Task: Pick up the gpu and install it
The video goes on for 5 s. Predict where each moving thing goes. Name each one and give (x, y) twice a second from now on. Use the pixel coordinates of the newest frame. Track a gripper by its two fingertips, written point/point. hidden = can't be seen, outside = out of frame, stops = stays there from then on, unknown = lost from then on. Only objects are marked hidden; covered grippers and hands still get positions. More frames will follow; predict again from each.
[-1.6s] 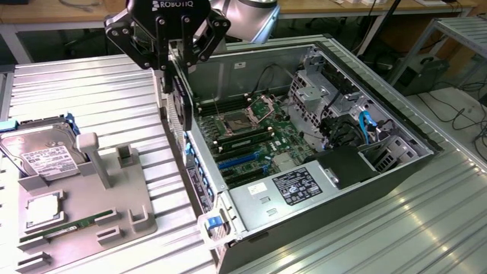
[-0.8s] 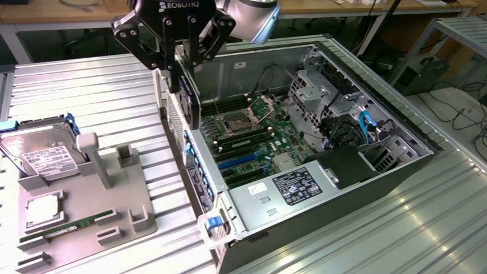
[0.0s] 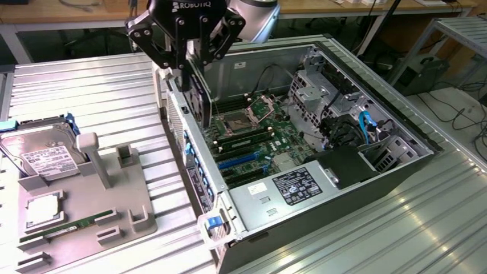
graphics card: (196, 86) (200, 85) (205, 85) (210, 84) (215, 83) (220, 81) (224, 80) (227, 80) (230, 80) (232, 79) (234, 79)
gripper: (198, 84)/(185, 86) (206, 83)/(194, 85) (211, 82)/(199, 84) (212, 81)/(201, 84) (216, 81)/(204, 83) (219, 80)/(208, 83) (223, 80)/(212, 82) (226, 79)/(215, 81) (229, 79)/(218, 81) (232, 78)/(221, 81) (234, 78)/(223, 80)

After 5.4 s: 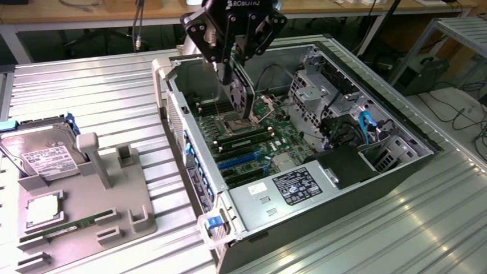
graphics card: (236, 78) (238, 78) (240, 77) (242, 77) (245, 76) (256, 74) (279, 68) stops
gripper: (236, 78)/(225, 80) (238, 78)/(227, 80) (240, 77)/(229, 79) (242, 77)/(232, 79) (245, 76)/(235, 78) (251, 75)/(241, 77) (286, 68)/(277, 70) stops

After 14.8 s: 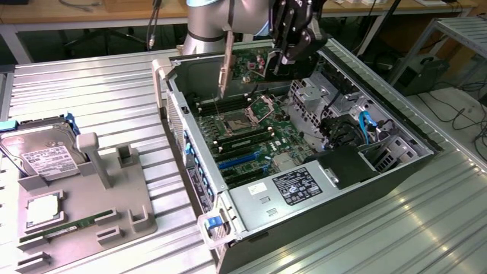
graphics card: (271, 65) (271, 65) (271, 66) (271, 66) (270, 68) (269, 71) (268, 73) (267, 76) (266, 79) stops
gripper: (276, 65)/(280, 72) (275, 65)/(280, 72) (275, 65)/(280, 72) (275, 65)/(280, 72) (274, 67)/(280, 74) (273, 70)/(279, 77) (273, 72)/(278, 79) (272, 74)/(277, 81) (271, 76)/(277, 83) stops

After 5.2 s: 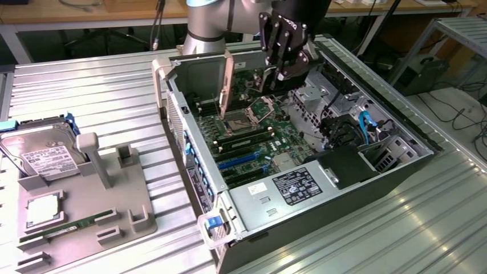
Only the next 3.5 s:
graphics card: (266, 82) (265, 84) (265, 85) (264, 87) (264, 89) (263, 90) (263, 95) (263, 100)
gripper: (270, 80)/(276, 86) (270, 82)/(275, 88) (269, 84)/(274, 90) (269, 85)/(274, 91) (269, 86)/(274, 93) (268, 89)/(273, 95) (268, 94)/(273, 100) (268, 98)/(273, 105)

